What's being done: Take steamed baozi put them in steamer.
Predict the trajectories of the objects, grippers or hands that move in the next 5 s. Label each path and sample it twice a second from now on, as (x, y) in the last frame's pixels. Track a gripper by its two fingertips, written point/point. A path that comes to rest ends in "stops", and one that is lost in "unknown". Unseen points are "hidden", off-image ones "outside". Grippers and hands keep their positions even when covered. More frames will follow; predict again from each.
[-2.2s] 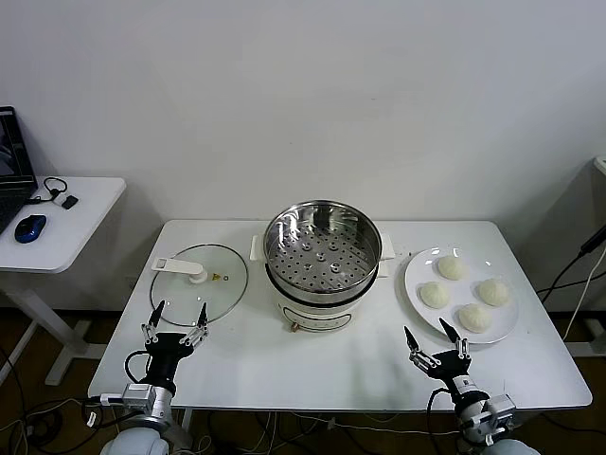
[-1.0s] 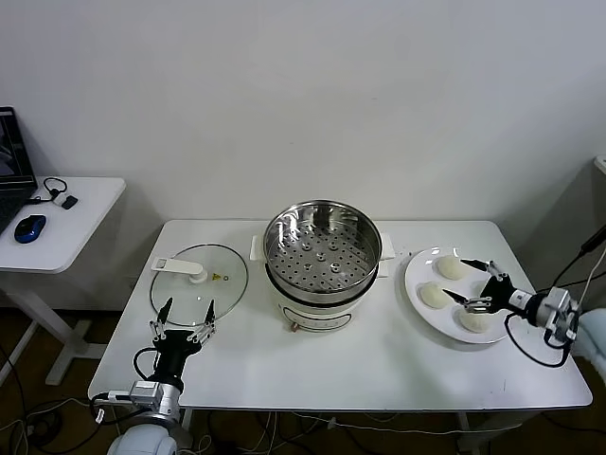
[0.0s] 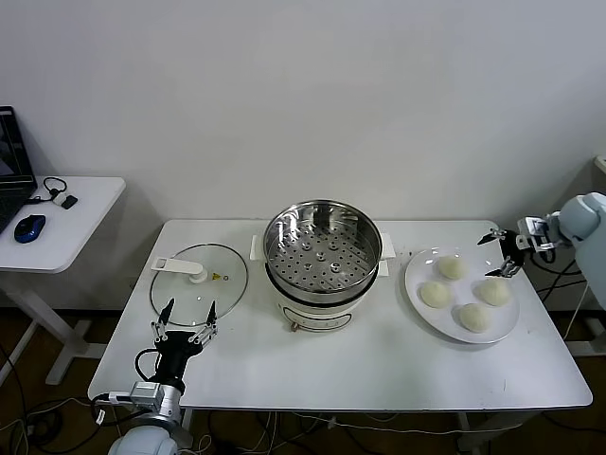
white baozi: (452, 267) (452, 267) (452, 267) (452, 267) (452, 264) (452, 260) (447, 250) (419, 219) (383, 208) (342, 212) (328, 218)
robot's left gripper: (174, 295)/(215, 298) (173, 296)/(213, 298) (173, 296)/(214, 299) (173, 298)/(214, 300) (174, 298)/(214, 301) (172, 299)/(213, 301) (171, 299)/(211, 301) (170, 298)/(211, 300) (166, 298)/(208, 299) (162, 298)/(204, 299) (161, 299)/(203, 299)
robot's right gripper: (477, 246)/(484, 277) (463, 248)/(470, 278) (454, 252)/(459, 281) (451, 254)/(455, 282) (452, 256)/(454, 281) (454, 257)/(457, 281) (447, 236)/(454, 260) (412, 200)/(426, 224) (361, 191)/(383, 211) (323, 206)/(348, 218) (314, 216)/(339, 225)

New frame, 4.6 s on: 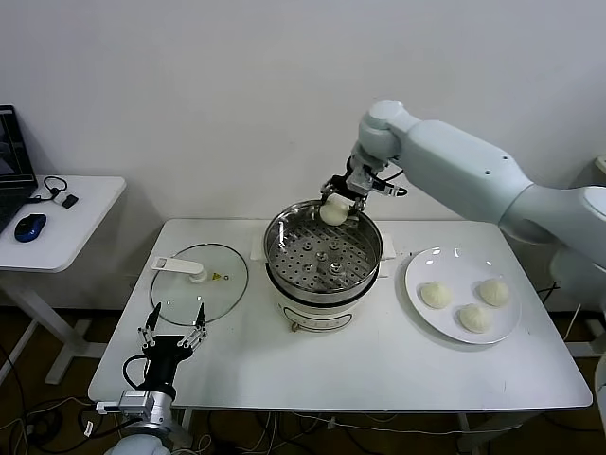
white baozi: (333, 212) (327, 220) (321, 227) stops
robot's right gripper: (319, 207)/(344, 219) (313, 218)/(338, 227) (309, 225)/(334, 234) (309, 222)/(339, 233) (331, 200)/(361, 217) (410, 195)/(431, 224) (447, 231)/(460, 262) (434, 266)/(445, 295) (431, 278)/(441, 306) (432, 283)/(443, 311) (432, 286)/(442, 309)

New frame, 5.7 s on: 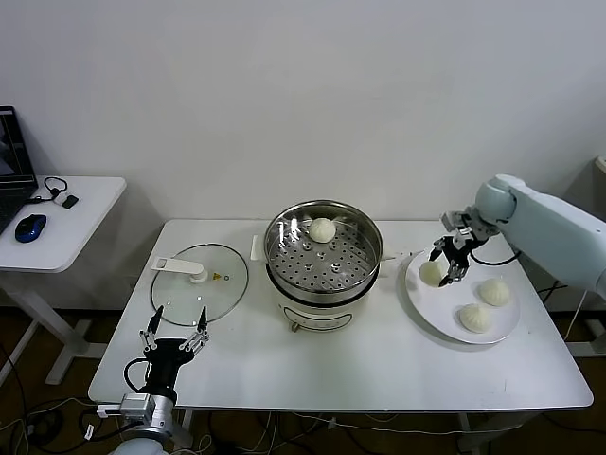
white baozi: (434, 274) (410, 228) (366, 209) (320, 219) (292, 240) (291, 250) (292, 256) stops
robot's right gripper: (430, 259)/(439, 283) (409, 211)/(418, 236) (359, 195)/(368, 221) (308, 212)/(317, 236) (289, 232)/(299, 254) (288, 242)/(298, 264) (287, 243)/(301, 270) (296, 235)/(310, 263) (353, 205)/(369, 236) (442, 222)/(458, 255) (487, 272)/(504, 306)

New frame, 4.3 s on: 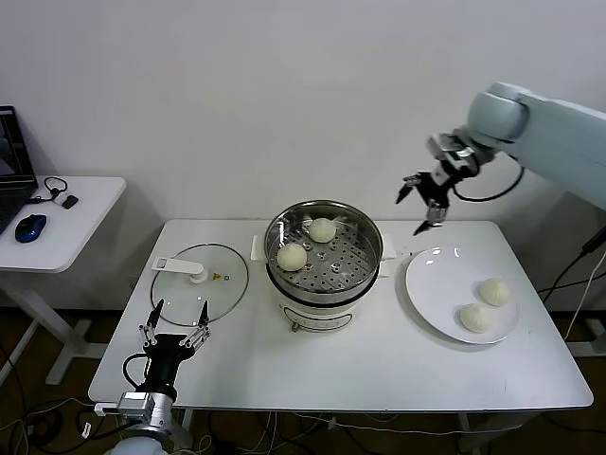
white baozi: (474, 318) (474, 318) (474, 318) (474, 318) (474, 318) (474, 318) (473, 314) (466, 299) (440, 254) (388, 221) (338, 227)
robot's left gripper: (163, 296)/(207, 298) (172, 294)/(215, 297) (173, 295)/(215, 299) (175, 295)/(217, 300) (175, 298)/(217, 302) (175, 300)/(217, 304) (176, 300)/(217, 304) (176, 300)/(218, 303) (175, 298)/(216, 302) (170, 297)/(212, 299) (163, 295)/(206, 296)
robot's right gripper: (408, 207)/(423, 239) (476, 255)/(493, 289) (492, 285)/(509, 319) (482, 298)/(499, 331) (471, 303)/(487, 335) (468, 304)/(483, 335) (467, 306)/(480, 332) (460, 289)/(475, 315) (428, 241)/(450, 265) (373, 208)/(400, 227) (320, 223)/(349, 235)

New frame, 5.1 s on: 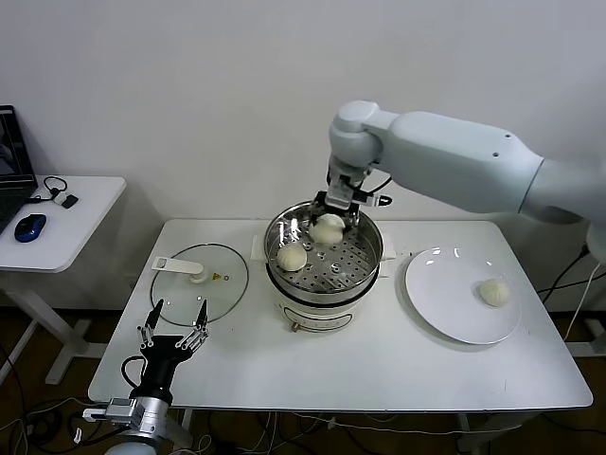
white baozi: (329, 229) (321, 258) (319, 275) stops
robot's left gripper: (163, 295)/(206, 296) (162, 295)/(205, 296) (164, 297)/(207, 298) (166, 297)/(209, 298) (167, 296)/(209, 297) (172, 294)/(214, 296) (177, 292)/(218, 293) (176, 293)/(217, 294) stops
robot's right gripper: (314, 228)/(343, 239) (303, 260)/(333, 267) (305, 277)/(335, 283) (304, 279)/(339, 286) (308, 260)/(344, 270) (343, 210)/(373, 232) (429, 198)/(446, 228) (485, 234)/(497, 266) (497, 262)/(508, 293) (491, 273)/(500, 303) (488, 278)/(497, 308)

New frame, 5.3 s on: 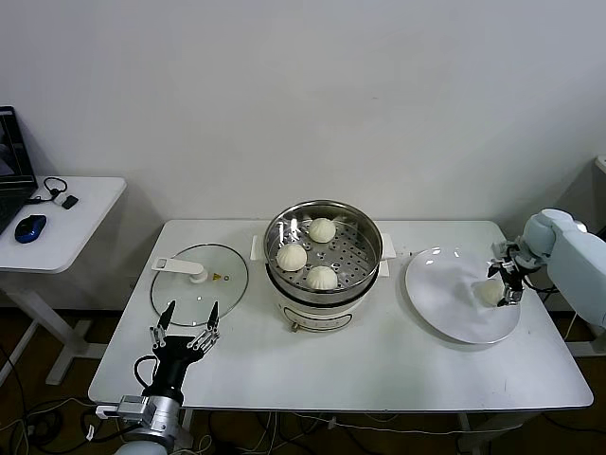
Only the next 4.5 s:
white baozi: (492, 292) (491, 286) (480, 270) (446, 235) (397, 210) (361, 219) (356, 234) (354, 246) stops
robot's right gripper: (490, 278)/(499, 308) (491, 283)/(497, 306) (483, 264)/(490, 287) (442, 226)/(450, 250) (393, 199)/(400, 224) (358, 209)/(366, 233) (351, 229)/(359, 253) (350, 237)/(358, 260) (349, 234)/(359, 263) (344, 220)/(354, 250)

